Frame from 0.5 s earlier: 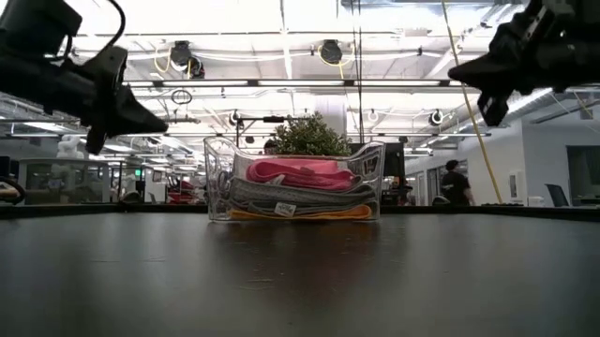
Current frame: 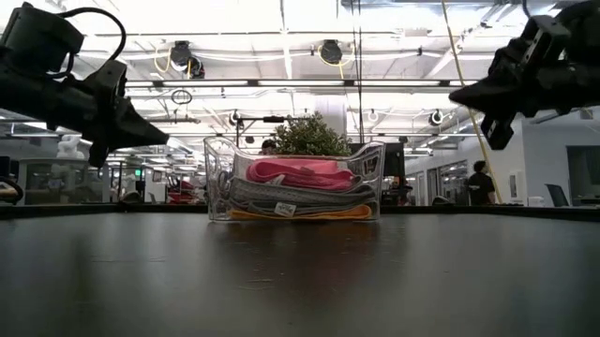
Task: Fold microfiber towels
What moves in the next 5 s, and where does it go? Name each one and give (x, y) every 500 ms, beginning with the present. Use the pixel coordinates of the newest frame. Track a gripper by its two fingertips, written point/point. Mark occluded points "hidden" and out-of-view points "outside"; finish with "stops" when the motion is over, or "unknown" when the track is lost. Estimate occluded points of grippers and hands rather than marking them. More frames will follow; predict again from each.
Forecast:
robot's left gripper: (169, 139)/(169, 139) (169, 140)/(170, 139) (168, 119)/(169, 116) (155, 63)/(155, 58) stops
robot's right gripper: (453, 102)/(453, 102) (453, 109)/(453, 109) (457, 91)/(457, 91) (461, 68)/(461, 68) (460, 84)/(460, 84) (461, 104)/(461, 104) stops

